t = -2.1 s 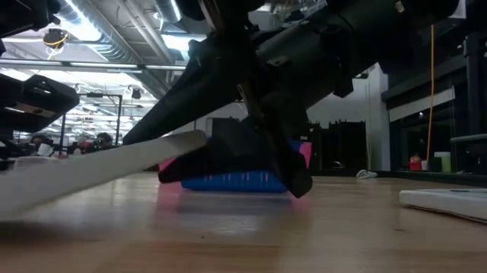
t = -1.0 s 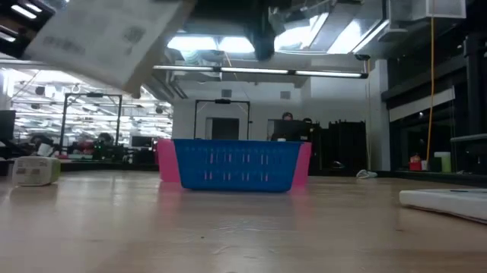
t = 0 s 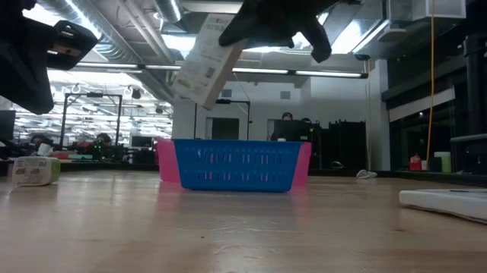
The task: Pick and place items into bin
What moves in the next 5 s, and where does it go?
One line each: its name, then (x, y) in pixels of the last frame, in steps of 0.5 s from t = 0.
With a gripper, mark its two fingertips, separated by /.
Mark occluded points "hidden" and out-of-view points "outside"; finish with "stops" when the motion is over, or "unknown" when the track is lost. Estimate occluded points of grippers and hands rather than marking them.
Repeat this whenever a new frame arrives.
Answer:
white printed box: (209, 61) (224, 89) (227, 100) (224, 110) (226, 122) (229, 134) (230, 133) (231, 128) (229, 130) (226, 133) (225, 137)
robot's left gripper: (44, 113)/(43, 113) (53, 110)/(53, 110) stops
robot's right gripper: (225, 44)/(227, 46) (238, 72)/(240, 73) (240, 84)/(241, 85) (240, 94)/(241, 96) (240, 103)/(242, 104) (241, 116)/(246, 120) (240, 118)/(246, 122) (241, 113)/(247, 117) (241, 108)/(247, 112) (236, 116)/(242, 120) (234, 119)/(241, 123)

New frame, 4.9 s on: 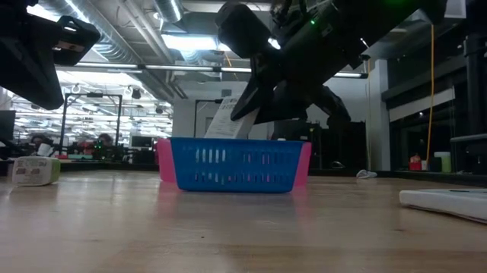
white printed box: (225, 136) (224, 140) (226, 142) (225, 142) (231, 157) (240, 179) stops
robot's left gripper: (56, 108)/(55, 109) (56, 108)/(55, 108) (56, 108)/(55, 108) (53, 109)/(53, 109) (53, 109)/(52, 109) (54, 109)/(53, 109) (67, 80)/(67, 80) (114, 57)/(113, 57) (107, 71)/(107, 71) (26, 75)/(25, 75) outside
robot's right gripper: (235, 118)/(241, 122) (233, 123)/(239, 126) (229, 123)/(241, 130) (227, 117)/(243, 127) (241, 100)/(258, 107) (231, 64)/(247, 72) (229, 52)/(241, 56) (274, 47)/(275, 47) (301, 50)/(301, 51) (304, 54)/(305, 55) (305, 55)/(305, 55)

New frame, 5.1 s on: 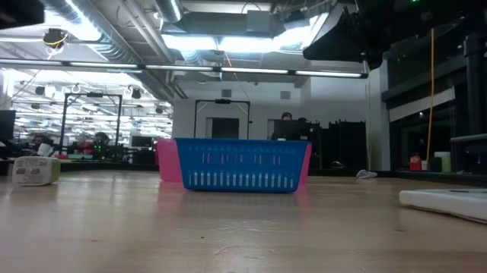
coiled red cable: hidden hidden hidden hidden hidden hidden hidden (22, 25) (87, 34) (150, 49) (188, 68)
robot's left gripper: outside outside outside outside outside outside outside (33, 0)/outside (85, 52)/(84, 52) (167, 46)/(167, 46) (193, 73)/(193, 73)
robot's right gripper: (305, 55)/(305, 55) (304, 55)/(304, 55) (303, 55)/(304, 55) (305, 60)/(305, 60) (306, 63)/(306, 63) (307, 67)/(308, 67) (308, 67)/(308, 68) (308, 69)/(308, 69) (308, 69)/(309, 69) (306, 72)/(307, 72) (302, 78)/(302, 78)

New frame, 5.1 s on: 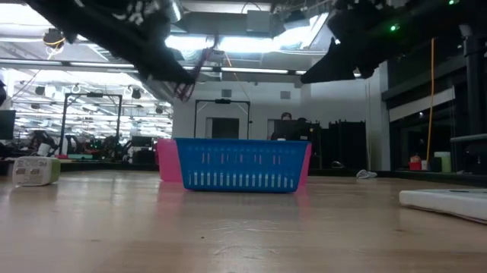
coiled red cable: (196, 72) (215, 91) (220, 114) (227, 137) (236, 137) hidden hidden hidden hidden hidden hidden
robot's left gripper: (193, 82)/(193, 82) (208, 99)/(208, 100) (209, 118)/(209, 118) (210, 130)/(210, 130) (219, 132)/(219, 132) (214, 146)/(213, 147) (215, 146)/(213, 147) (219, 142)/(216, 146) (221, 136)/(219, 139) (228, 141)/(228, 141) (235, 114)/(235, 114)
robot's right gripper: (301, 81)/(302, 81) (299, 89)/(299, 89) (300, 95)/(300, 95) (302, 99)/(302, 99) (304, 103)/(305, 102) (304, 103)/(304, 102) (304, 103)/(304, 102) (304, 103)/(305, 103) (306, 106)/(307, 105) (306, 106)/(307, 106) (299, 110)/(299, 110)

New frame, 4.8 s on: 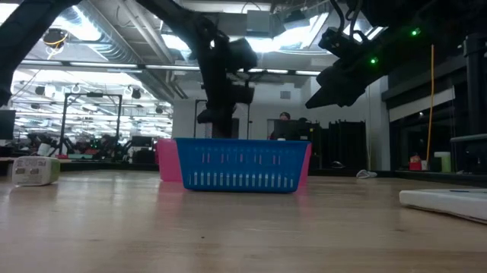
robot's left gripper: (228, 137)/(228, 137) (229, 87)/(229, 87) (206, 66)/(206, 66) (194, 63)/(194, 63) (185, 56)/(185, 56) (179, 61)/(179, 61) (188, 51)/(188, 51) (227, 42)/(227, 41) (271, 48)/(271, 48) (325, 39)/(325, 39) (379, 39)/(379, 39)
robot's right gripper: (306, 106)/(307, 106) (297, 113)/(297, 113) (296, 112)/(296, 112) (295, 110)/(295, 110) (294, 109)/(294, 109) (293, 97)/(293, 97) (295, 93)/(295, 93) (294, 91)/(294, 91) (311, 79)/(311, 79) (392, 68)/(392, 68) outside

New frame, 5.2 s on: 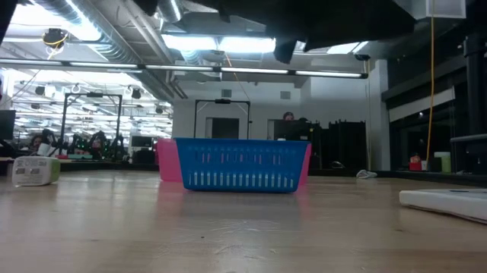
robot's left gripper: (411, 28)/(411, 27) (437, 57)/(438, 56) (442, 48)/(443, 47) (441, 49)/(442, 49) (441, 50)/(442, 49) (419, 84)/(446, 53) (394, 108)/(430, 67) (396, 158)/(434, 119) (383, 169)/(426, 139) (385, 208)/(426, 180) (385, 209)/(425, 181)

